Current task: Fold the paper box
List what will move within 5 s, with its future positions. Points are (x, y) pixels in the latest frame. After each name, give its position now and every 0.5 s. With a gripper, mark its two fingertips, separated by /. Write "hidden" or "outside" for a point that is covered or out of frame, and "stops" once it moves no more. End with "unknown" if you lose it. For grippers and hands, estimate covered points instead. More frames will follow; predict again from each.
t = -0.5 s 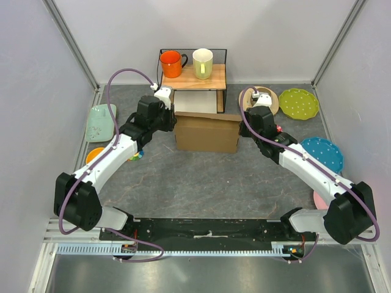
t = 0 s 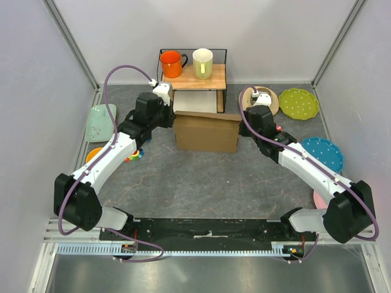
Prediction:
robot's left gripper: (173, 115)/(175, 116) (175, 113)/(175, 113) (175, 119)/(175, 119) (176, 118)/(176, 118) (176, 118)/(176, 118) (176, 119)/(176, 119) (176, 119)/(176, 119) (177, 119)/(177, 119) (174, 119)/(178, 119) (162, 120)/(167, 120) (181, 107)/(181, 107)
robot's right gripper: (242, 124)/(242, 124) (241, 124)/(241, 124) (241, 124)/(241, 124) (241, 126)/(244, 126) (241, 122)/(246, 122) (243, 122)/(243, 122) (243, 124)/(243, 124) (244, 111)/(249, 112) (241, 123)/(241, 123) stops

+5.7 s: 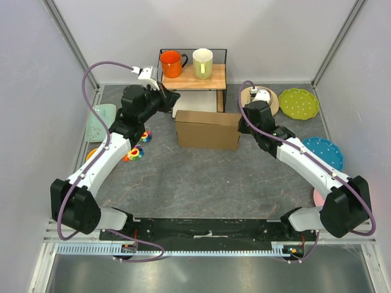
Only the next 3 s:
brown cardboard box: (208, 130) (208, 129) (208, 135) (206, 151) stops
robot's left gripper: (180, 95)/(180, 95) (182, 118)/(182, 118) (181, 131)/(181, 131) (165, 147)/(169, 147) (166, 162)/(176, 159) (174, 160)/(183, 158) (168, 155)/(178, 152)
robot's right gripper: (240, 122)/(240, 122) (240, 122)/(240, 122) (239, 128)/(239, 128) (239, 156)/(247, 156) (233, 154)/(247, 156) (229, 156)/(241, 159) (233, 156)/(247, 159)

